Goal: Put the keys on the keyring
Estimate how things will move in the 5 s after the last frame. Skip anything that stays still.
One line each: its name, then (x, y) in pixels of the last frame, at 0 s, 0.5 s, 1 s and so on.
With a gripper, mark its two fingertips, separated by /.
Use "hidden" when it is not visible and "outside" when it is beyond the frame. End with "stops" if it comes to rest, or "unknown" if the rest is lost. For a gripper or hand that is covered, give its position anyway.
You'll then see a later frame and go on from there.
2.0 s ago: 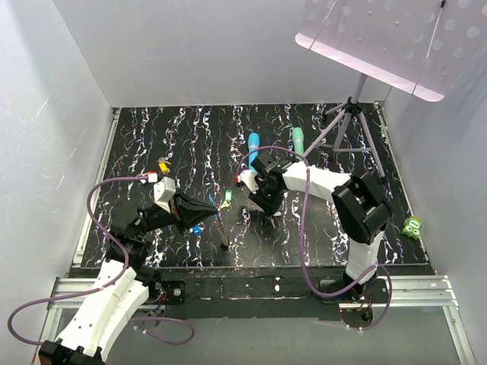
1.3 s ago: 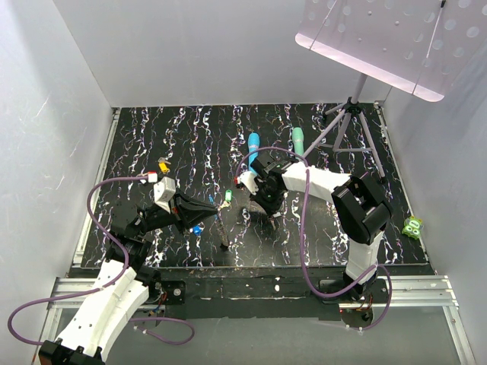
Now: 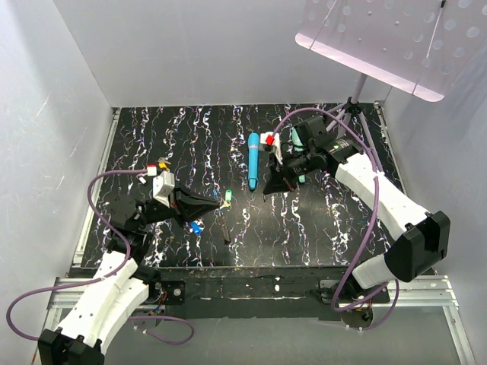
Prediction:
large keyring with blue clasp: (222, 217) (221, 218) (221, 206) (218, 218) (219, 223) stops
black-headed key: (265, 196) (263, 197) (259, 195) (240, 203) (227, 209) (222, 211) stops
robot's right gripper: (263, 193)/(263, 193) (264, 191)/(264, 191) (259, 189)/(259, 189) (238, 205)/(238, 205) (226, 204)/(226, 204) (222, 206)/(222, 206) (222, 206)/(222, 206) (222, 207)/(222, 207) (219, 207)/(219, 207) stops

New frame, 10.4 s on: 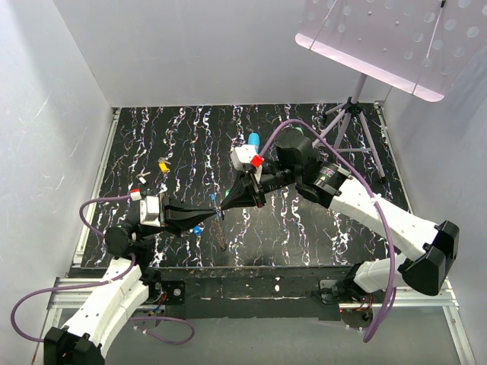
large keyring with blue clasp: (219, 224) (219, 224) (218, 224) (218, 224) (219, 224) (220, 224) (222, 224) (220, 222) (215, 217) stops
robot's left gripper: (215, 210)/(215, 210) (215, 210)/(215, 210) (215, 210)/(215, 210) (215, 210)/(215, 210) (215, 210)/(215, 210) (216, 210)/(216, 210) (216, 209)/(216, 209) (215, 207)/(215, 207) (211, 199)/(211, 199) (206, 198)/(206, 198) (206, 198)/(206, 198)

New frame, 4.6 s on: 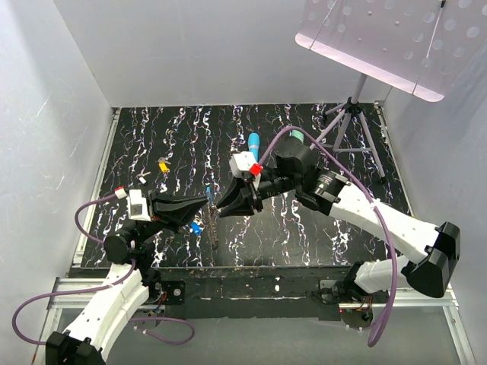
large keyring with blue clasp: (212, 218) (212, 216) (212, 215) (212, 220) (212, 221) (212, 220) (212, 220) (220, 220) (239, 216) (258, 213) (267, 209)
black-headed key: (214, 211) (214, 211) (214, 211) (215, 212) (215, 212) (215, 212) (216, 214) (224, 216) (244, 210) (263, 205) (275, 201)
robot's left gripper: (206, 198)/(206, 198) (206, 199)/(206, 199) (206, 201)/(206, 201) (206, 201)/(206, 201) (206, 201)/(206, 201) (206, 202)/(206, 202) (205, 202)/(205, 202) (199, 187)/(207, 212) (216, 182)/(223, 202) (247, 183)/(250, 197) (261, 190)/(262, 197)
robot's right gripper: (219, 215)/(217, 206) (220, 208)/(218, 200) (219, 201)/(217, 194) (215, 203)/(213, 197) (213, 206)/(212, 200) (211, 206)/(210, 204) (208, 204)/(208, 204) (223, 208)/(223, 208) (257, 188)/(257, 188) (271, 191)/(271, 191) (272, 194)/(272, 194)

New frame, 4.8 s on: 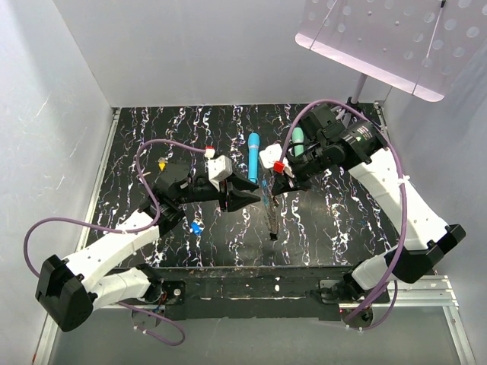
large keyring with blue clasp: (270, 211) (266, 209) (269, 211) (271, 211) (265, 208) (259, 206) (252, 208) stops
black-headed key: (275, 201) (275, 202) (275, 203) (275, 203) (267, 199) (260, 196) stops
robot's left gripper: (259, 188)/(260, 197) (264, 192)/(265, 197) (269, 195)/(269, 198) (270, 198)/(270, 198) (256, 200)/(256, 200) (251, 191)/(251, 191) (251, 186)/(251, 186) stops
robot's right gripper: (272, 194)/(272, 194) (272, 195)/(272, 195) (272, 196)/(272, 196) (272, 197)/(272, 197) (275, 194)/(271, 180) (273, 190)/(265, 175) (276, 184)/(268, 174) (268, 187)/(261, 178) (263, 186)/(260, 182) (261, 184)/(261, 184) (262, 190)/(262, 190)

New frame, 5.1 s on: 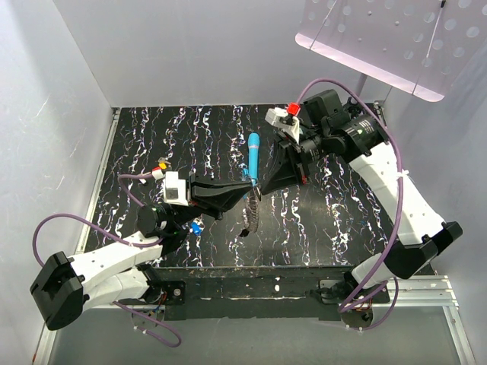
large keyring with blue clasp: (250, 205) (246, 205) (248, 204) (254, 203) (250, 205) (250, 206) (247, 206) (247, 206) (250, 207) (245, 207) (264, 213)
black-headed key: (257, 193) (256, 192) (256, 192) (256, 194) (255, 196) (256, 198) (255, 198) (254, 198) (254, 198) (254, 201) (271, 210)
robot's left gripper: (250, 185)/(250, 185) (249, 185)/(249, 185) (248, 185)/(248, 185) (249, 185)/(249, 185) (249, 186)/(249, 186) (248, 187)/(248, 187) (247, 188)/(247, 188) (247, 187)/(247, 187) (245, 185)/(245, 185) (241, 182)/(243, 191) (220, 190)/(234, 211)
robot's right gripper: (261, 192)/(261, 192) (264, 194)/(258, 185) (263, 190)/(258, 180) (258, 186)/(257, 184) (256, 191)/(256, 191) (261, 191)/(254, 185) (260, 191)/(252, 179) (255, 189)/(251, 184) (252, 189)/(249, 185) (249, 187)/(249, 187) (269, 203)/(269, 203)

